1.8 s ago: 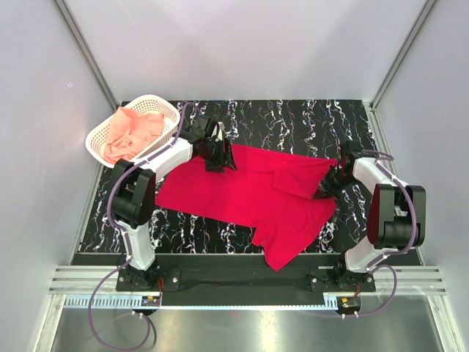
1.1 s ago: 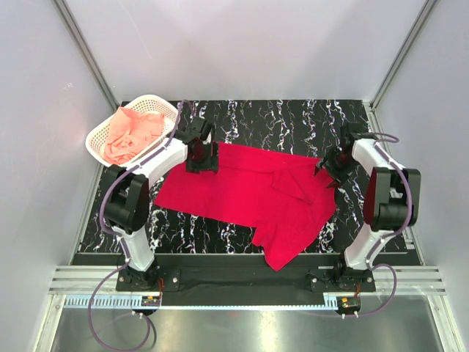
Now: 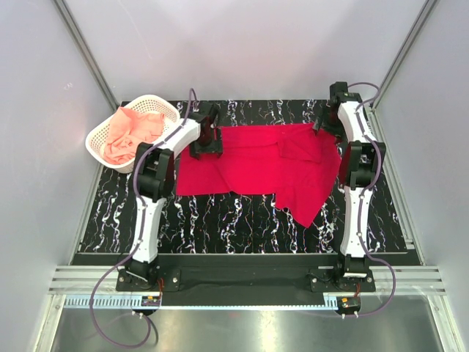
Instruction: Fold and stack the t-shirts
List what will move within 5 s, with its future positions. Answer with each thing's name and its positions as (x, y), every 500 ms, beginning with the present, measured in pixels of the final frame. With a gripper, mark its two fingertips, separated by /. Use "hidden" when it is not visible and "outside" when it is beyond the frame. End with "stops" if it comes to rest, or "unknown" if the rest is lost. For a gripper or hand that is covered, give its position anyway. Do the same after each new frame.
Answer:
robot's left gripper: (200, 159)/(218, 157) (188, 179)/(207, 175) (184, 211)/(201, 204) (183, 212)/(200, 204) (182, 209)/(200, 202) (175, 206)/(192, 197) (171, 205)/(183, 197) (171, 198)/(180, 191) (174, 195)/(174, 195) (170, 193)/(170, 193) (169, 179)/(169, 179)
robot's right gripper: (318, 136)/(335, 143) (322, 183)/(336, 193) (307, 217)/(318, 230) (305, 221)/(313, 230) (305, 223)/(309, 227) (310, 222)/(310, 222) (319, 214)/(319, 214) (321, 218)/(321, 218) (321, 220)/(321, 220) (320, 225)/(320, 225) (320, 204)/(320, 204)

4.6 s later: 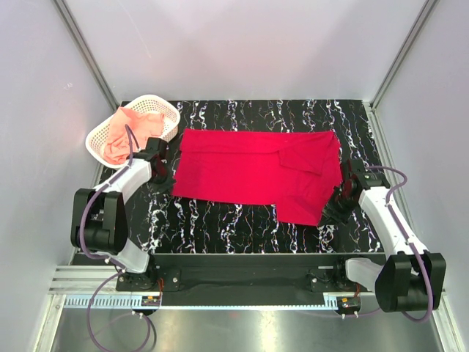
red t-shirt: (262, 172) (262, 167) (262, 161) (262, 157) (262, 156) stops
robot's left gripper: (169, 192)/(169, 192) (169, 174)/(169, 174) (173, 162)/(173, 162) (174, 160)/(174, 160) (175, 155)/(175, 155) (174, 155)/(174, 155) (176, 151)/(176, 151) (177, 153)/(177, 153) (175, 151)/(177, 151) (167, 155)/(180, 149) (185, 160)/(195, 156)
robot's right gripper: (320, 224)/(320, 224) (319, 195)/(319, 195) (314, 158)/(314, 158) (308, 138)/(308, 138) (308, 135)/(308, 135) (314, 130)/(314, 130) (312, 128)/(312, 128) (313, 129)/(313, 129) (315, 126)/(315, 126) (315, 130)/(315, 130) (313, 127)/(316, 130)

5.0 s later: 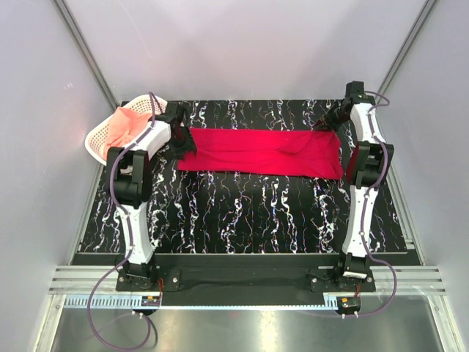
red t-shirt: (262, 153) (262, 153) (256, 161) (251, 169) stops
robot's left gripper: (185, 159)/(194, 155) (183, 167)/(194, 163) (175, 184)/(188, 180) (171, 197)/(184, 193) (171, 187)/(187, 182) (169, 181)/(185, 175) (166, 184)/(182, 178) (172, 183)/(186, 178) stops
robot's right gripper: (314, 127)/(316, 130) (324, 140)/(330, 145) (321, 162)/(323, 164) (326, 175)/(329, 177) (296, 156)/(297, 157) (285, 167)/(285, 167) (264, 137)/(264, 137) (270, 147)/(276, 149) (266, 154)/(272, 156) (270, 157)/(270, 157) (261, 149)/(261, 149)

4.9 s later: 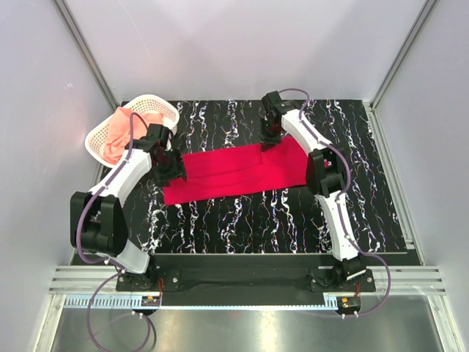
robot's left gripper: (170, 185)/(185, 180) (168, 187)/(184, 181) (170, 191)/(184, 186) (168, 200)/(184, 195) (164, 178)/(179, 173) (159, 181)/(173, 176) (161, 183)/(171, 179) (163, 187)/(173, 183) (165, 193)/(175, 189) (172, 194)/(182, 190) (175, 193)/(184, 190)
robot's right gripper: (263, 151)/(263, 151) (255, 150)/(268, 152) (293, 167)/(308, 170) (302, 169)/(318, 172) (233, 150)/(243, 149) (243, 167)/(252, 165) (246, 171)/(252, 169) (249, 171)/(250, 171) (249, 171)/(255, 169) (259, 166)/(267, 163) (262, 165)/(267, 163)

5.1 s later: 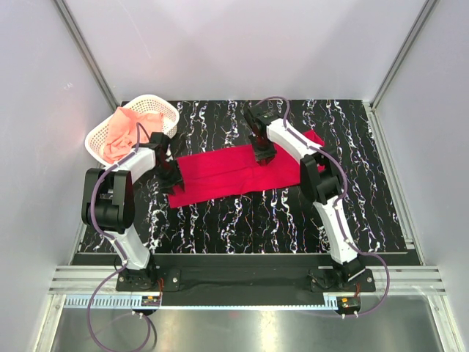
red t-shirt: (251, 170) (251, 170) (251, 170) (252, 170) (252, 170) (253, 170) (251, 173) (243, 176) (233, 176) stops
robot's left gripper: (175, 194)/(183, 190) (175, 197)/(184, 194) (177, 199)/(185, 195) (177, 199)/(184, 196) (175, 196)/(184, 192) (179, 193)/(190, 190) (182, 207)/(194, 202) (200, 226)/(214, 222) (218, 197)/(235, 194) (183, 176)/(202, 171) (157, 206)/(174, 197)
robot's right gripper: (262, 165)/(266, 164) (265, 167)/(265, 167) (265, 167)/(265, 167) (270, 164)/(270, 164) (261, 164)/(272, 163) (300, 154)/(317, 162) (297, 157)/(313, 165) (280, 140)/(299, 145) (259, 128)/(279, 133) (233, 165)/(255, 161) (212, 220)/(225, 213)

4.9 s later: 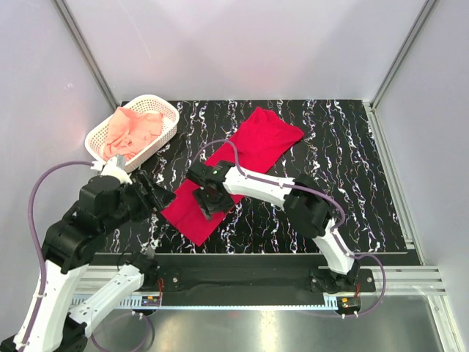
red t-shirt: (232, 176) (232, 176) (232, 176) (238, 180) (249, 187) (250, 188) (249, 185) (245, 175) stops
robot's left gripper: (158, 202)/(175, 194) (151, 220)/(168, 210) (150, 226)/(165, 216) (152, 226)/(168, 215) (172, 215)/(189, 206) (183, 203)/(202, 198) (191, 200)/(209, 197) (198, 203)/(216, 200) (197, 223)/(215, 219) (198, 235)/(212, 230) (202, 233)/(214, 229)
robot's right gripper: (211, 219)/(224, 212) (213, 218)/(225, 211) (197, 220)/(211, 212) (213, 230)/(227, 221) (248, 236)/(267, 227) (257, 136)/(277, 140) (255, 141)/(270, 143) (245, 129)/(261, 131) (258, 159)/(280, 162) (267, 233)/(280, 236) (262, 242)/(270, 247)

